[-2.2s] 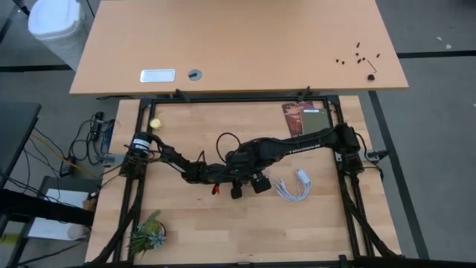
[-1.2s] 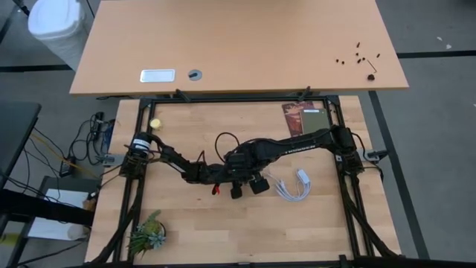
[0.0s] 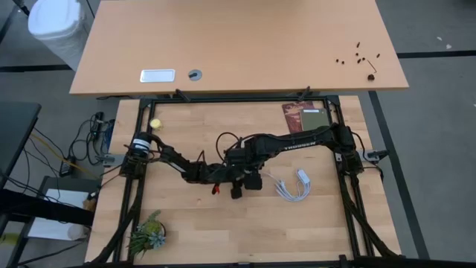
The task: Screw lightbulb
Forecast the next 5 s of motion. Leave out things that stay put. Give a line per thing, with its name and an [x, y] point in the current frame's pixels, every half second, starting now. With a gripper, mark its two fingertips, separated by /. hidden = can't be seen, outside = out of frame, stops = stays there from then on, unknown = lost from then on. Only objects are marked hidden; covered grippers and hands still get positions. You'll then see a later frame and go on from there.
robot's right gripper: [250, 176]/[251, 164] [247, 173]/[253, 163] [246, 173]/[254, 163] [246, 177]/[252, 162] [252, 178]/[247, 162] [253, 177]/[241, 164] [256, 179]/[243, 168] [254, 177]/[244, 169] [251, 178]/[246, 166] stops

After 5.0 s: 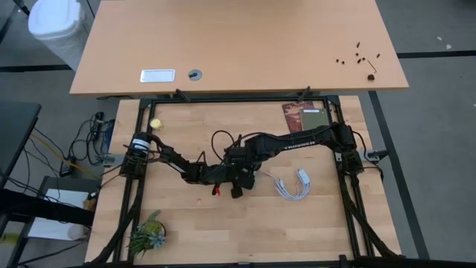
robot's right gripper: [245, 178]/[249, 165] [249, 180]/[246, 162] [255, 178]/[243, 164] [255, 176]/[242, 165] [252, 175]/[245, 165] [248, 176]/[249, 164] [245, 178]/[252, 167] [250, 179]/[247, 163] [252, 178]/[242, 165] [250, 178]/[244, 168] [244, 174]/[246, 161]

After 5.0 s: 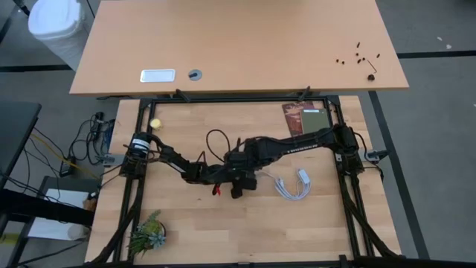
robot's right gripper: [244, 174]/[246, 161] [242, 178]/[245, 163] [245, 176]/[236, 163] [255, 179]/[244, 168] [256, 176]/[243, 169] [254, 173]/[242, 167] [249, 178]/[242, 166] [243, 179]/[240, 166] [252, 178]/[237, 166] [255, 177]/[240, 166] [251, 176]/[241, 164]

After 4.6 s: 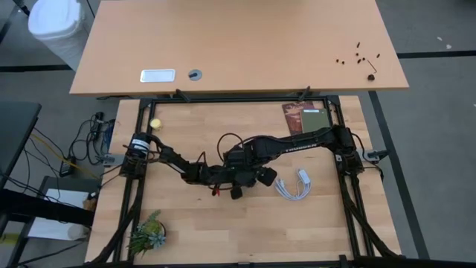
robot's right gripper: [256, 177]/[241, 166] [248, 177]/[240, 165] [240, 179]/[236, 163] [244, 179]/[242, 162] [259, 173]/[260, 156] [261, 178]/[266, 163] [254, 178]/[259, 164] [252, 186]/[254, 171] [258, 194]/[260, 180] [251, 183]/[254, 169] [254, 192]/[256, 178]

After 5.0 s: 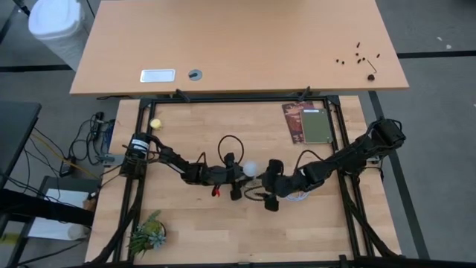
white light bulb: [251, 169] [250, 171] [250, 170] [250, 168] [250, 168] [251, 174] [251, 183] [252, 187] [251, 187] [251, 186] [251, 182]
round lamp socket base: [251, 179] [250, 180] [250, 180] [250, 179] [250, 179] [250, 184] [251, 192] stops
robot's left gripper: [250, 170]/[251, 178] [250, 170]/[251, 178] [249, 170]/[251, 178] [249, 170]/[251, 178] [249, 170]/[251, 178] [250, 175]/[251, 183] [251, 183]/[250, 191] [251, 186]/[250, 195] [251, 186]/[250, 195] [252, 185]/[250, 194] [252, 181]/[252, 190]
robot's right gripper: [254, 192]/[256, 178] [251, 183]/[253, 168] [254, 194]/[255, 179] [251, 179]/[254, 165] [244, 178]/[247, 164] [242, 186]/[242, 171] [247, 197]/[244, 182] [247, 198]/[243, 182] [251, 197]/[247, 181] [250, 196]/[246, 180] [249, 191]/[246, 176]

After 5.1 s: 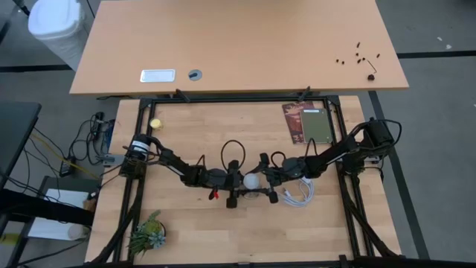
white light bulb: [251, 182] [251, 179] [251, 174] [253, 168] [252, 168] [251, 169] [251, 172] [251, 172] [251, 172] hidden hidden
round lamp socket base: [251, 191] [252, 189] [252, 185] [251, 180] [250, 180] [250, 181] [250, 182] [250, 182] [250, 182] [250, 182] hidden
robot's left gripper: [252, 181]/[252, 189] [252, 179]/[253, 188] [252, 176]/[253, 184] stops
robot's right gripper: [249, 190]/[246, 175] [247, 186]/[245, 171] [246, 180]/[246, 168] [247, 173]/[249, 161] [248, 175]/[250, 162] [252, 181]/[251, 161] [257, 178]/[254, 159] [262, 177]/[259, 159] [261, 180]/[256, 162] [254, 182]/[249, 164] [251, 184]/[244, 167]

